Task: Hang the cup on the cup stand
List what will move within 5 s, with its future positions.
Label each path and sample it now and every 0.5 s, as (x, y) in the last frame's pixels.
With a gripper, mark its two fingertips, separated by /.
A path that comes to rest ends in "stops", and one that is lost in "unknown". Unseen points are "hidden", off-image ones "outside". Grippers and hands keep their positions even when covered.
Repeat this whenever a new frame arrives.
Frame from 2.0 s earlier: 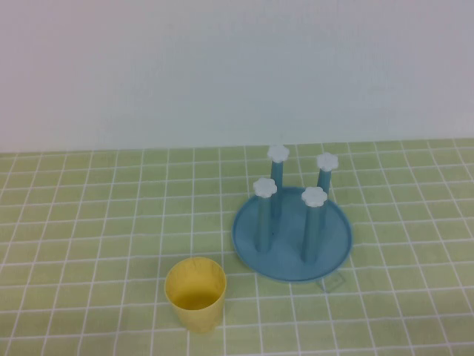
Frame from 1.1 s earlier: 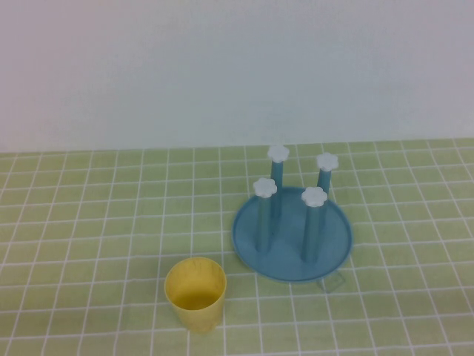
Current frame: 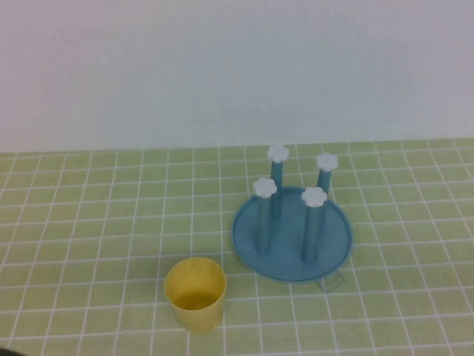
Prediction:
yellow plastic cup: (196, 294) (196, 294) (196, 294) (196, 294) (196, 294) (196, 294) (198, 293) (227, 271) (323, 209) (369, 225) (416, 240)
robot's left gripper: outside (5, 267)/(8, 267) (62, 188)/(94, 187) (95, 191)/(121, 191) (141, 221)/(167, 228) (156, 257)/(181, 264) (170, 278)/(187, 282) (193, 263)/(193, 263) (312, 200)/(313, 200) (374, 224)/(375, 224) (386, 239)/(387, 239)

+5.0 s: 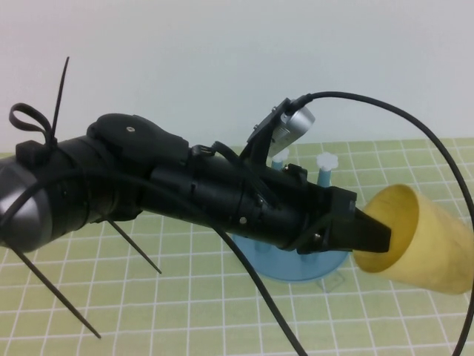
yellow plastic cup: (416, 240) (420, 231) (422, 234) (429, 241) (428, 243) (425, 251) (424, 253) (423, 245) (422, 234) (420, 229) (419, 228)
robot's left gripper: (386, 239)/(387, 239) (392, 231)/(392, 230) (394, 233)/(395, 233) (405, 243)/(406, 243) (405, 244)/(406, 244) (400, 240)/(413, 237) (360, 211)/(374, 201) (329, 181)/(340, 173) (380, 219)/(404, 223) (391, 224)/(425, 235) (401, 229)/(439, 246)
robot's right gripper: outside outside (452, 293)/(458, 216) (436, 300)/(437, 224) (433, 297)/(433, 234) (435, 303)/(433, 241) (435, 308)/(432, 246) (433, 302)/(431, 240) (428, 283)/(430, 223) stops

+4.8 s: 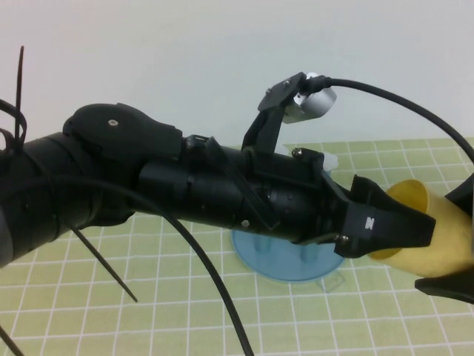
yellow plastic cup: (420, 228) (418, 227) (417, 225) (416, 222) (398, 193) (371, 145) (353, 106) (375, 96) (397, 86) (410, 80) hidden
robot's left gripper: (395, 219)/(432, 232) (404, 223)/(444, 241) (416, 224)/(434, 231) (423, 219)/(425, 219) (409, 194)/(410, 194) (364, 104)/(364, 103) (347, 92)/(348, 91) (342, 89)/(343, 89) (344, 83)/(344, 83) outside outside
robot's right gripper: (426, 282)/(429, 222) (424, 281)/(427, 221) (420, 275)/(425, 215) (416, 279)/(426, 210) (453, 291)/(467, 225) (442, 248)/outside (417, 239)/(449, 247) outside outside outside outside

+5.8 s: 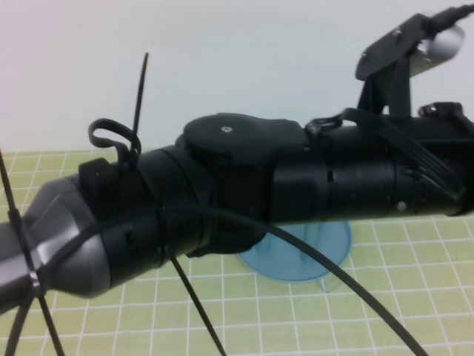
yellow plastic cup: hidden hidden hidden hidden hidden hidden (398, 79) (301, 79) (292, 116) (285, 148) (284, 158)
robot's left gripper: outside outside outside outside outside (462, 35)/(465, 35) (299, 54)/(299, 54) (227, 73)/(227, 73) (169, 132)/(169, 132) (162, 153)/(162, 153) (158, 138)/(158, 139)
robot's right gripper: outside outside outside outside outside outside (390, 50)/(416, 75) (289, 68)/(318, 70) (269, 120)/(297, 108) (263, 149)/(291, 132) (259, 161)/(292, 141)

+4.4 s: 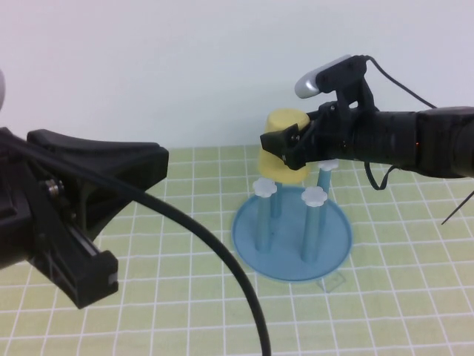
yellow plastic cup: (285, 146) (284, 156) (282, 166) stops
robot's left gripper: (162, 153)/(162, 153) (160, 145)/(160, 145) (138, 101)/(138, 101) (83, 114)/(83, 114) (53, 190)/(53, 190) (64, 233)/(64, 233) (65, 234)/(65, 234) (65, 234)/(65, 234) (80, 239)/(80, 239) (115, 265)/(115, 265) (91, 255)/(91, 255)
robot's right gripper: (262, 147)/(291, 130) (259, 162)/(290, 143) (260, 148)/(295, 128) (310, 29)/(361, 8) (391, 1)/outside outside outside outside outside outside outside

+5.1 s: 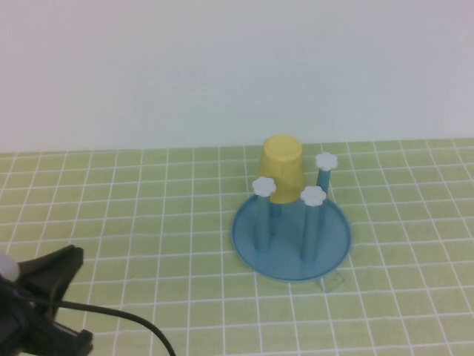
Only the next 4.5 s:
robot's left gripper: (79, 251)/(79, 251) outside outside outside outside outside outside outside outside outside

